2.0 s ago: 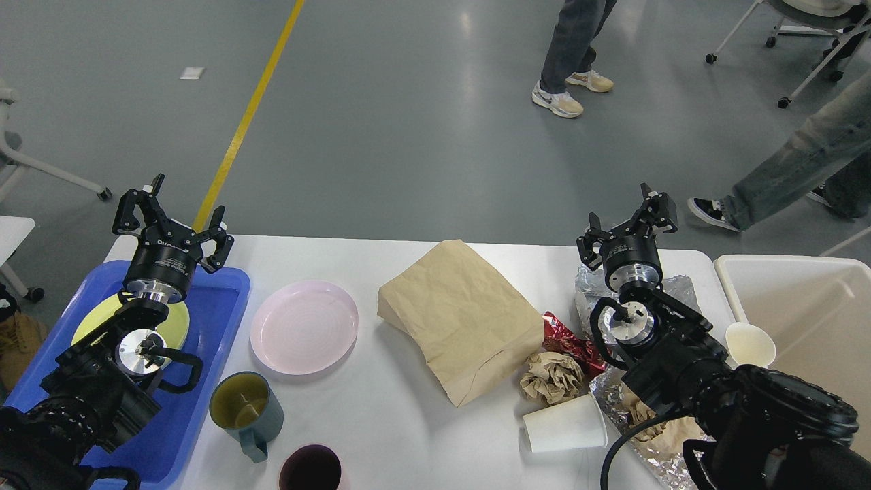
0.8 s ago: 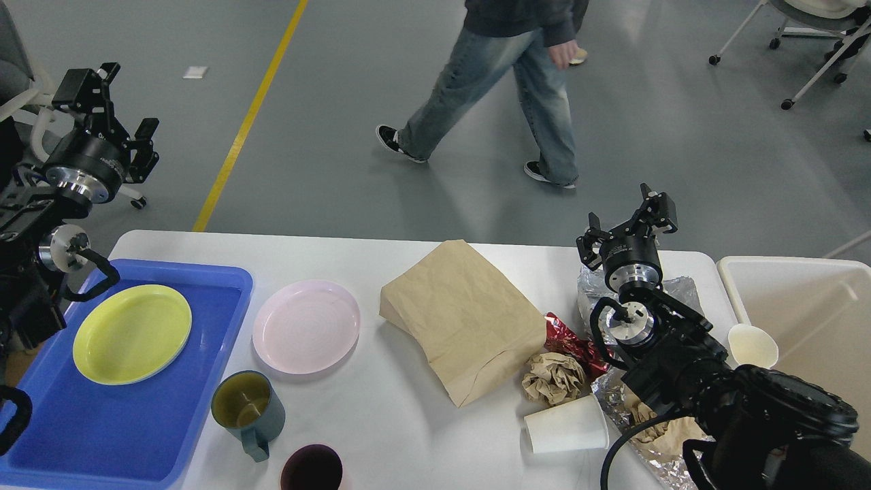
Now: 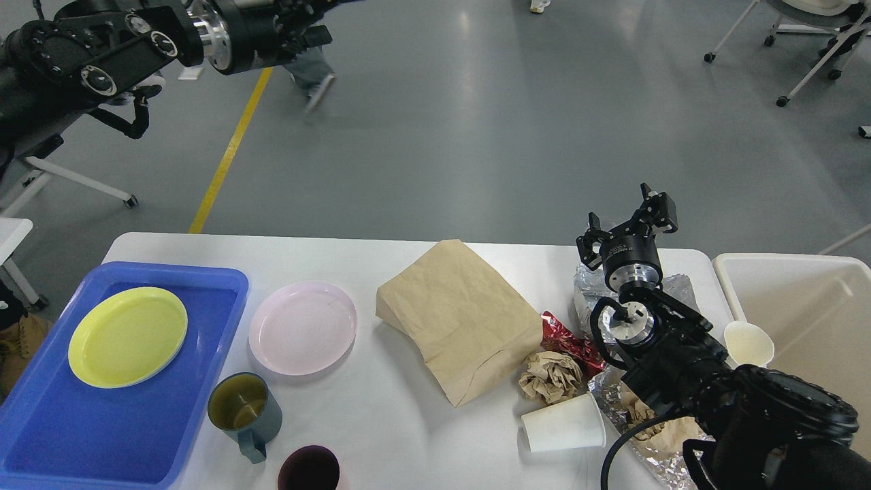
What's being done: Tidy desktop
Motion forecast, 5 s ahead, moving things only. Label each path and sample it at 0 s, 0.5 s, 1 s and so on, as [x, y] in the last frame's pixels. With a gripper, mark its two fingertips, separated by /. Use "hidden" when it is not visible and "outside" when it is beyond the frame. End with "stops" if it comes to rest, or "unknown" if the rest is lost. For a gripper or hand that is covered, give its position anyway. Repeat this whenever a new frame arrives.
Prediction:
robot's left gripper: [378, 5]/[340, 41] [359, 173]/[303, 173] [363, 247]/[307, 246] [360, 270]/[304, 271] [374, 268]/[319, 271] [351, 327]/[292, 337] [249, 376]/[182, 390] [190, 385]/[121, 385] [220, 394]/[157, 397] [241, 402]/[184, 408] [258, 402]/[206, 412]

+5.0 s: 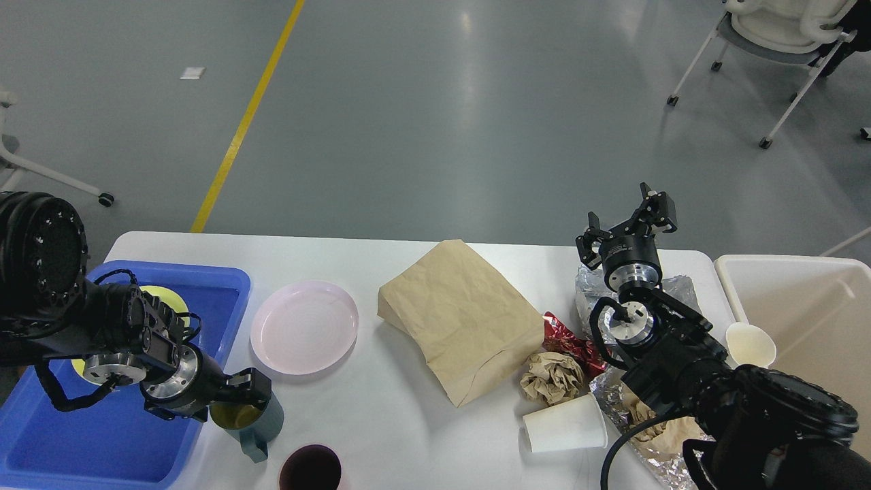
teal mug: [246, 412] [249, 411] [251, 410] [252, 413] [232, 403] [151, 357] [30, 354] [15, 406] [11, 415] [23, 418] [31, 421]
robot's left gripper: [258, 401]/[206, 411] [253, 405]/[210, 413] [244, 417]/[217, 422] [230, 420]/[230, 420] [224, 413]/[224, 413] [155, 367]/[155, 367] outside outside outside outside [2, 423]/outside

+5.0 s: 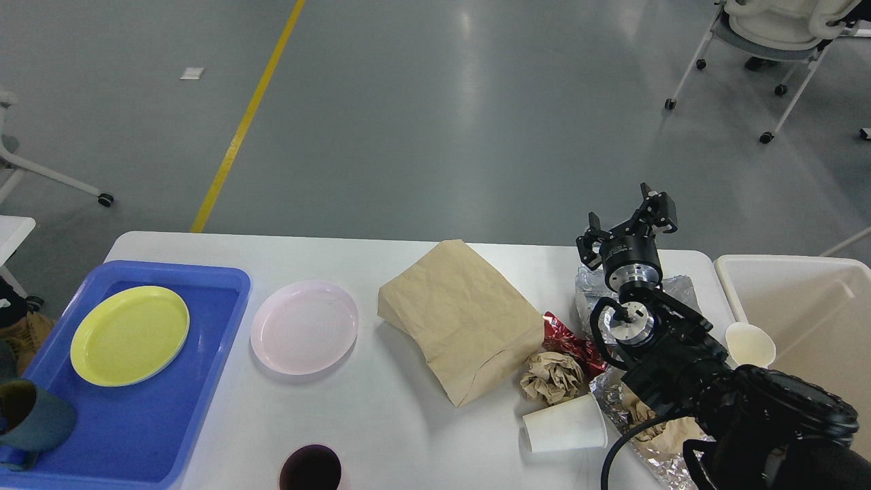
robot's left gripper: [1, 423]/outside [15, 401]/outside [77, 229]/[12, 259] [274, 225]/[217, 235] [304, 411]/[243, 413] [313, 460]/[255, 453] [304, 480]/[248, 464] [305, 480]/[250, 464] [294, 479]/[243, 462] [283, 481]/[251, 471] [269, 477]/[269, 477]

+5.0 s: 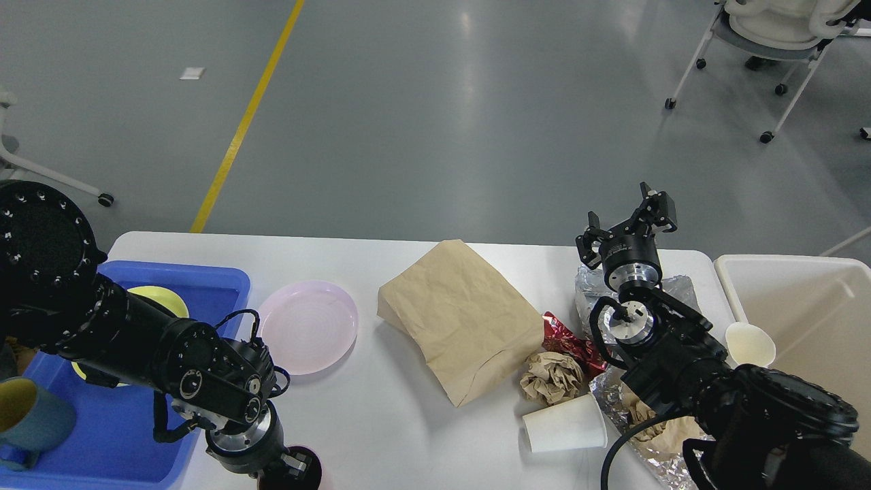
pink mug with dark interior: [299, 476] [292, 437] [251, 305] [179, 335] [127, 389] [119, 415] [113, 434] stops
robot's left gripper: [270, 477]/[270, 477] [277, 464]/[277, 464] [236, 318]/[236, 318] [148, 325]/[148, 325] [95, 405]/[95, 405] [85, 432]/[84, 432] [88, 428]/[86, 428] [105, 423]/[72, 419] [105, 412]/[37, 403] [199, 312]/[136, 326] [253, 279]/[202, 298]

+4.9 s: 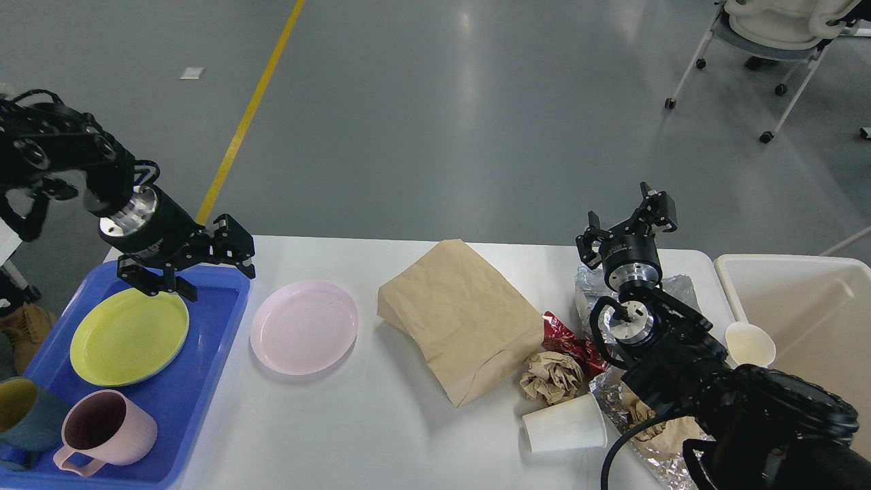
pink plate: [305, 328] [305, 328] [305, 328] [305, 328] [305, 328] [305, 328] [309, 330] [323, 312] [262, 176] [188, 155] [134, 262]
robot's left gripper: [248, 268]/[195, 288] [285, 332]/[240, 361] [285, 342]/[249, 379] [270, 337]/[238, 374] [267, 343]/[244, 368] [267, 356]/[255, 369] [263, 366]/[263, 366] [274, 347]/[274, 347] [190, 185]/[190, 185] [114, 181]/[114, 181] [48, 279]/[48, 279]

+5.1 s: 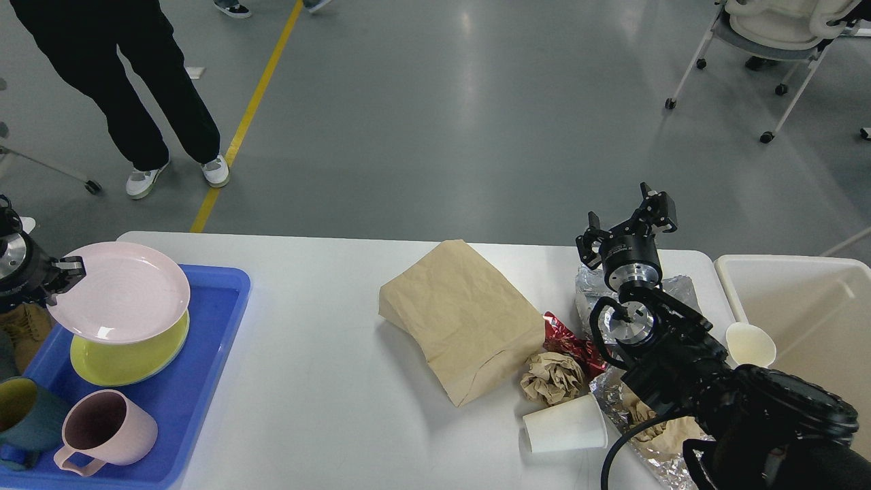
pink plate: [118, 293] [117, 308] [116, 322] [123, 332] stops
robot's left gripper: [41, 299]/[41, 299] [43, 322]/[43, 322] [57, 328]/[33, 336] [85, 316]/[19, 340] [129, 259]/[75, 291] [183, 151]/[158, 200] [220, 111]/[249, 164] [192, 119]/[221, 171] [195, 113]/[224, 165] [272, 106]/[298, 159] [246, 189]/[272, 234]

